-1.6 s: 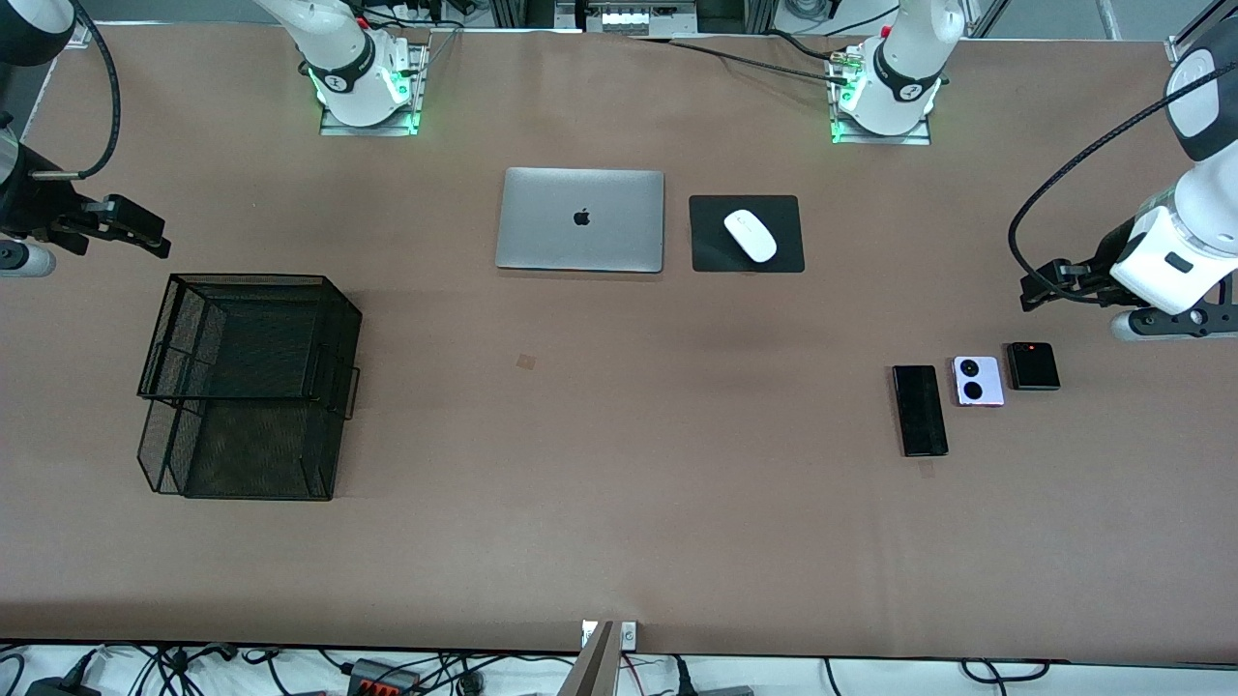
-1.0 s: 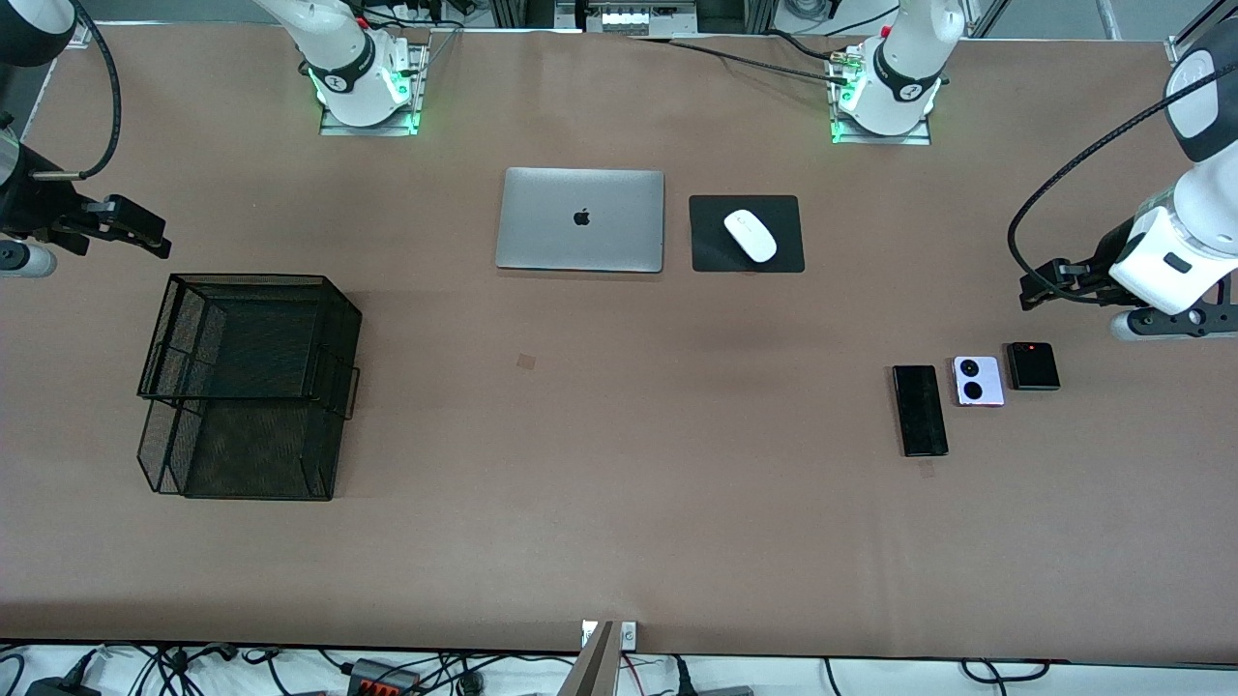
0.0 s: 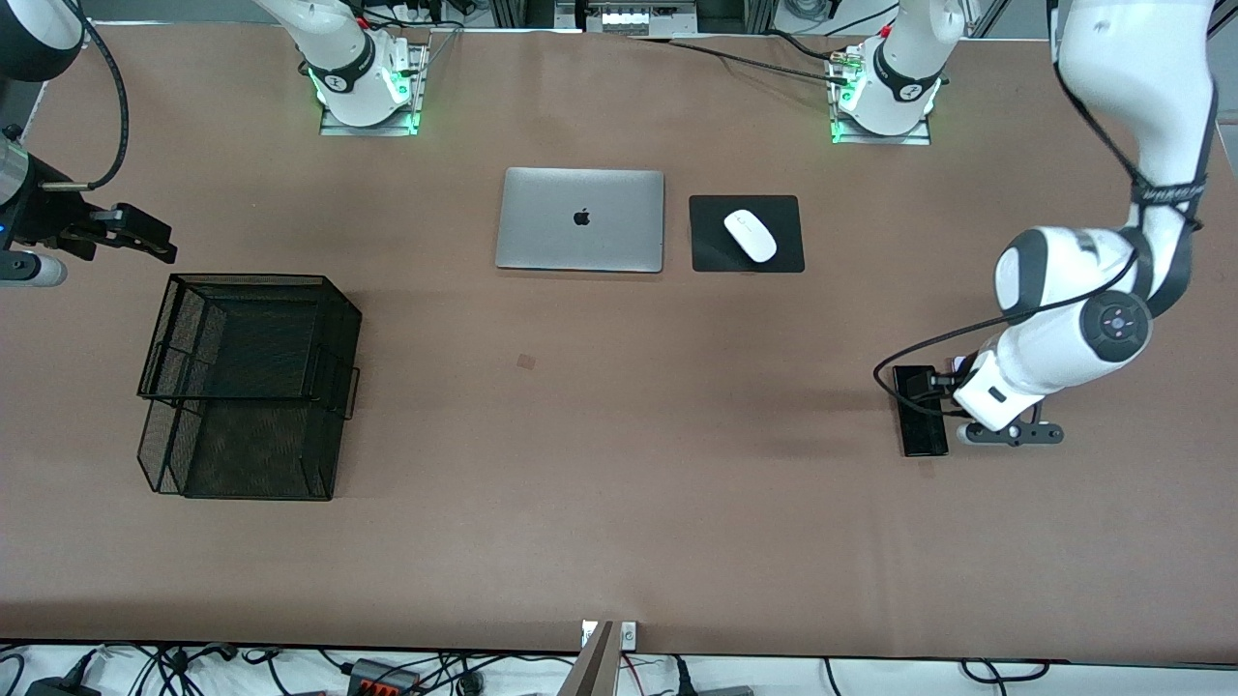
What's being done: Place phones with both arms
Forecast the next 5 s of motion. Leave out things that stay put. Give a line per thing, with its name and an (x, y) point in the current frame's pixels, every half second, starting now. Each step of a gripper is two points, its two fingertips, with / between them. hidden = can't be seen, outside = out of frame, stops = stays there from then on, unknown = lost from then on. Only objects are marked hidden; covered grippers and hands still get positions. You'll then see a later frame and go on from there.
long black phone: (921, 410) (921, 410) (921, 410) (918, 409) (894, 407) (870, 404) (815, 403) (678, 407) (575, 407) (564, 397) (553, 386)
robot's left gripper: (913, 396)/(969, 397) (909, 412)/(961, 411) (897, 414)/(947, 414) (893, 416)/(942, 417) (897, 417)/(939, 418) (890, 417)/(930, 418) (799, 410)/(839, 399) (644, 402)/(681, 384) (541, 426)/(574, 407) (502, 392)/(542, 389) (527, 386)/(568, 390)
robot's right gripper: (95, 255)/(169, 257) (99, 256)/(173, 259) (101, 257)/(174, 260) (105, 260)/(178, 263) (108, 262)/(180, 264) (108, 262)/(180, 264) (116, 265)/(189, 266) (120, 270)/(192, 271) (123, 273)/(195, 274) (150, 295)/(217, 296) (157, 299)/(223, 300)

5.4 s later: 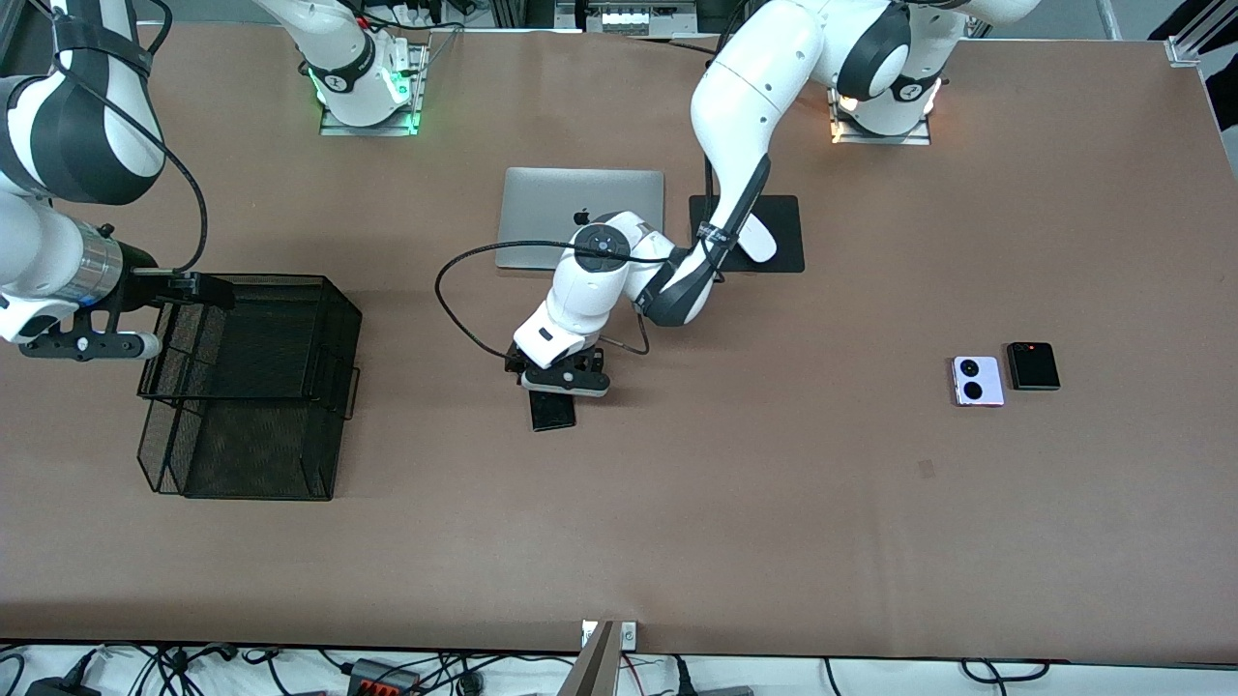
long black phone: (549, 385) (549, 385) (549, 385) (549, 385) (549, 385) (549, 385) (549, 385) (549, 385) (549, 385) (549, 385) (519, 401)
robot's left gripper: (518, 380)/(568, 385) (617, 424)/(675, 433) (767, 424)/(824, 439) (867, 399)/(926, 411) (933, 399)/(989, 402) (937, 394)/(990, 395) (946, 398)/(997, 398) (951, 397)/(998, 396) (951, 397)/(998, 396) (956, 396)/(1003, 395) (963, 396)/(1009, 391)
robot's right gripper: (163, 301)/(228, 302) (177, 304)/(244, 302) (275, 317)/(340, 303) (370, 329)/(428, 306) (462, 356)/(513, 328) (495, 367)/(547, 349) (516, 374)/(566, 362) (521, 384)/(570, 372) (524, 388)/(572, 377) (529, 390)/(569, 381) (505, 405)/(547, 397)

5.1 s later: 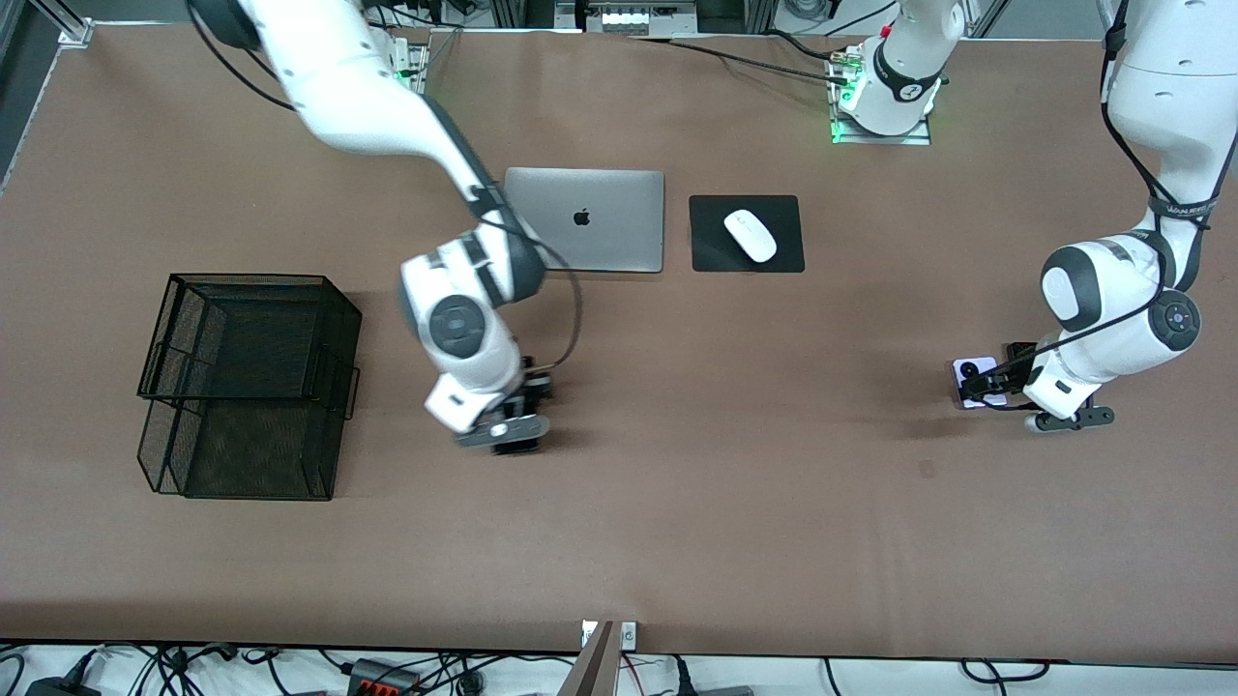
long black phone: (515, 404) (403, 379) (292, 353) (248, 340) (255, 336) (268, 337) (276, 337) stops
lilac flip phone: (979, 381) (979, 381) (979, 381) (969, 380) (953, 379) (881, 382) (751, 388) (646, 385) (574, 374) hidden hidden
robot's left gripper: (962, 396)/(1007, 391) (957, 394)/(1003, 389) (956, 392)/(1002, 388) (957, 392)/(996, 388) (943, 387)/(982, 382) (867, 393)/(910, 383) (720, 400)/(763, 388) (605, 399)/(645, 382) (529, 372)/(571, 358) (516, 363)/(560, 364) (521, 355)/(564, 363)
robot's right gripper: (487, 409)/(530, 403) (335, 395)/(384, 398) (252, 341)/(302, 349) (230, 325)/(278, 330) (240, 319)/(287, 324) (247, 328)/(294, 332) (244, 332)/(298, 336) (202, 349)/(266, 353) (181, 366)/(250, 368) (188, 370)/(257, 371) (190, 372)/(259, 373)

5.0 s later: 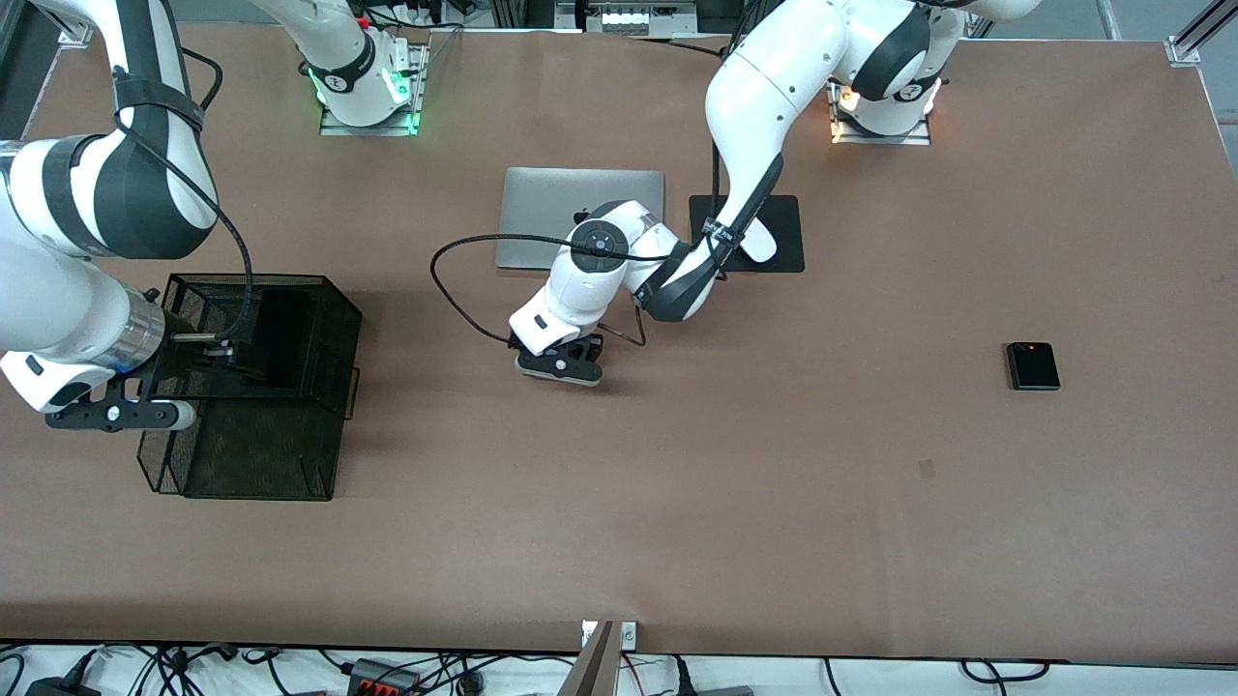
robot's left gripper: (522, 355)/(564, 363) (526, 360)/(568, 370) (522, 365)/(571, 377) (570, 409)/(623, 416) (694, 411)/(754, 408) (805, 411)/(861, 408) (927, 402)/(981, 404) (972, 391)/(1025, 397) (999, 400)/(1052, 416) (1034, 391)/(1085, 403) (1016, 378)/(1063, 383)
robot's right gripper: (190, 372)/(259, 373) (201, 374)/(269, 374) (219, 377)/(287, 375) (261, 376)/(328, 369) (349, 387)/(412, 372) (468, 384)/(525, 377) (514, 384)/(566, 383) (524, 381)/(574, 381) stops

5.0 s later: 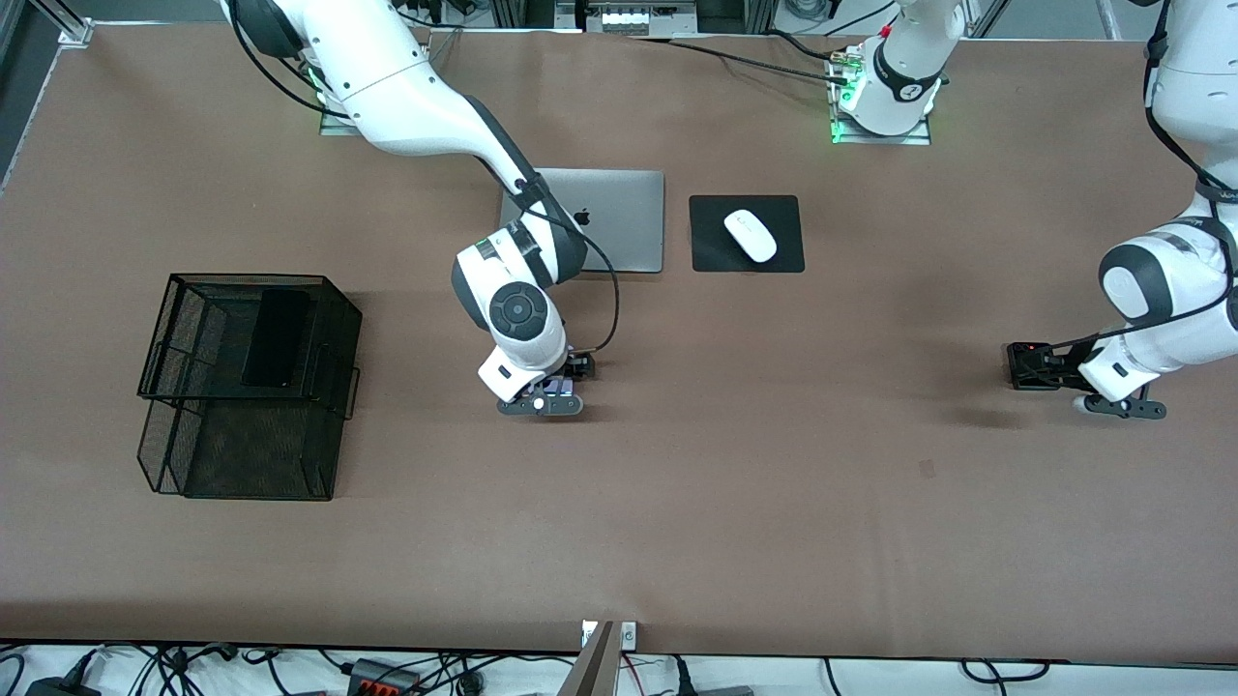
lilac flip phone: (551, 369) (551, 369) (551, 369) (499, 376) (363, 376) (249, 358) (208, 336) stops
small black flip phone: (1033, 365) (1033, 365) (1033, 365) (1033, 365) (1033, 365) (1023, 364) (1000, 360) (911, 365) (772, 385) (626, 409) (540, 398)
robot's left gripper: (1015, 378)/(1063, 383) (1012, 375)/(1060, 382) (1011, 371)/(1059, 379) (1009, 369)/(1057, 379) (1009, 367)/(1056, 377) (1012, 369)/(1052, 378) (984, 365)/(1022, 372) (896, 372)/(940, 370) (713, 397)/(755, 384) (585, 434)/(615, 406) (525, 419)/(556, 395)
robot's right gripper: (526, 377)/(575, 376) (525, 376)/(575, 375) (528, 375)/(571, 375) (498, 388)/(544, 388) (325, 385)/(377, 381) (191, 364)/(239, 356) (183, 339)/(228, 333) (178, 346)/(224, 340) (163, 348)/(218, 343) (108, 371)/(173, 366) (97, 378)/(164, 376)

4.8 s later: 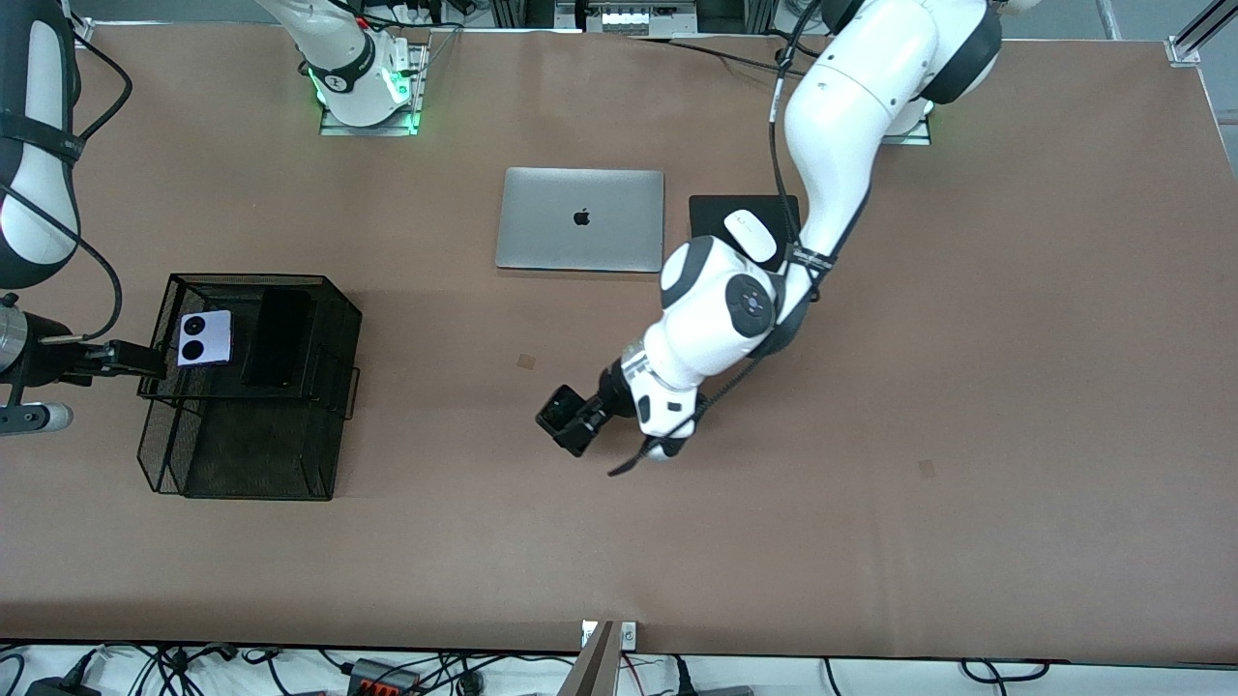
small black flip phone: (567, 418) (525, 380) (538, 372) stops
robot's left gripper: (556, 440)/(583, 410) (500, 385)/(540, 378) (513, 371)/(555, 379) (511, 368)/(553, 378) (514, 377)/(559, 388) (515, 384)/(563, 395) (579, 417)/(634, 427) (670, 428)/(732, 437) (786, 405)/(851, 407) (911, 385)/(977, 378) (936, 369)/(999, 362)
robot's right gripper: (94, 378)/(162, 373) (111, 378)/(178, 379) (113, 378)/(179, 379) (133, 380)/(199, 379) (159, 386)/(223, 384) (166, 387)/(230, 384) (225, 389)/(289, 380) (348, 394)/(406, 375) (446, 388)/(501, 380) (491, 382)/(543, 380) (514, 380)/(564, 376)

